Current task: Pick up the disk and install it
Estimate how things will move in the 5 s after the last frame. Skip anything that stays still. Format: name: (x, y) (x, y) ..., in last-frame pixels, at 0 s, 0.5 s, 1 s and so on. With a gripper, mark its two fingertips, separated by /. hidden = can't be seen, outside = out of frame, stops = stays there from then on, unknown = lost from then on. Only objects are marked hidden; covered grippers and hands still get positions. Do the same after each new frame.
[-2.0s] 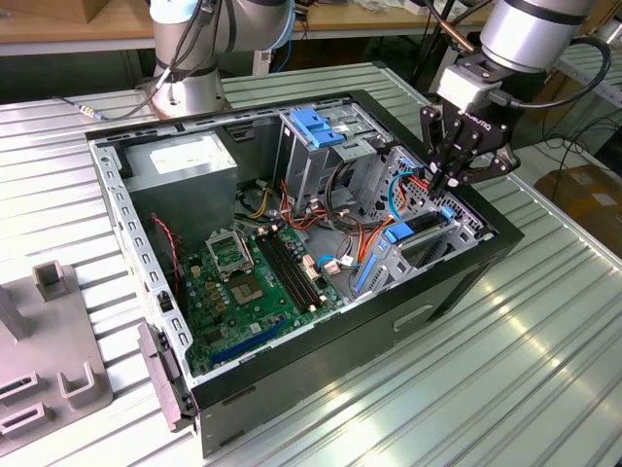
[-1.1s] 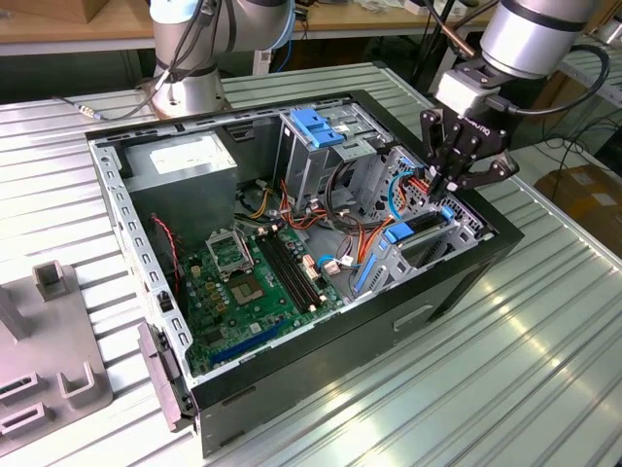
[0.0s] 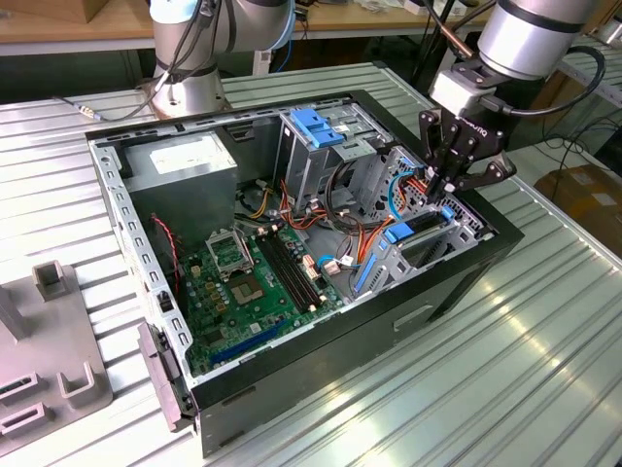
gripper: (435, 192)/(439, 195) (434, 193)/(437, 196) (433, 196)/(437, 199) (431, 199)/(435, 203) (431, 203)/(435, 207) stops

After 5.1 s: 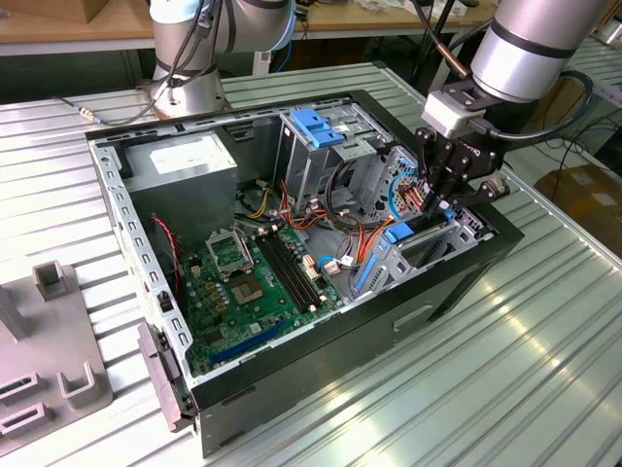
gripper: (431, 208)/(434, 212) (430, 209)/(434, 213) (429, 205)/(437, 213) (432, 201)/(440, 208) (436, 204)/(436, 204) (436, 204)/(436, 204) (436, 204)/(436, 204) (436, 204)/(436, 204) (433, 205)/(433, 205) (438, 193)/(438, 193) (433, 177)/(433, 178)

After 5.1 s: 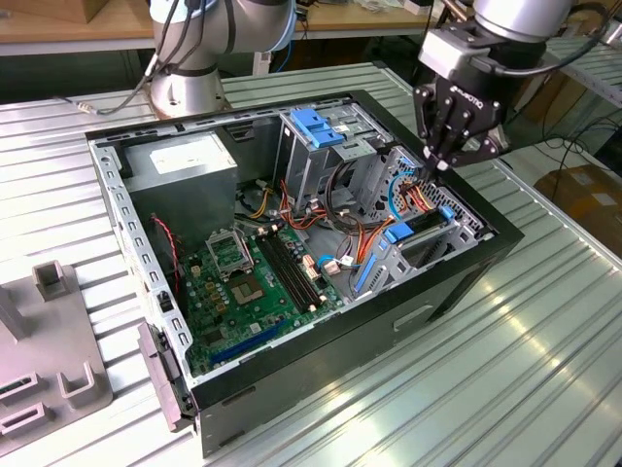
gripper: (431, 176)/(432, 176) (423, 166)/(423, 166) (423, 165)/(423, 165) (417, 161)/(425, 167) (415, 161)/(427, 169) (416, 166)/(428, 174) (420, 171)/(424, 174) (421, 173)/(425, 175) (423, 177)/(426, 179) stops

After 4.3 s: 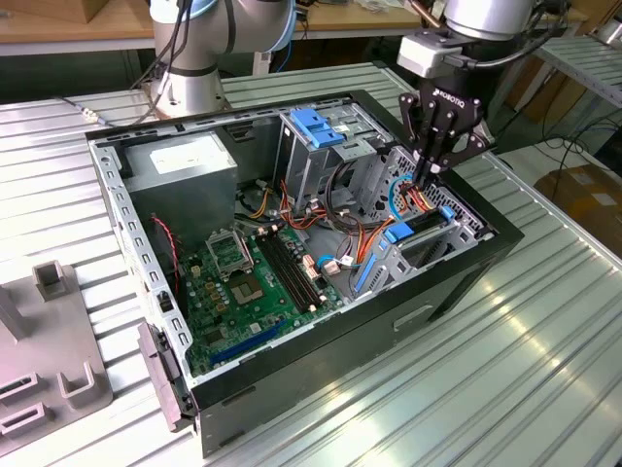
gripper: (423, 179)/(427, 182) (423, 180)/(427, 183) (423, 180)/(427, 183) (423, 180)/(427, 183) (425, 182)/(429, 185) (429, 187)/(433, 190) (433, 192)/(437, 195) (432, 193)/(435, 196) (429, 196)/(432, 199) stops

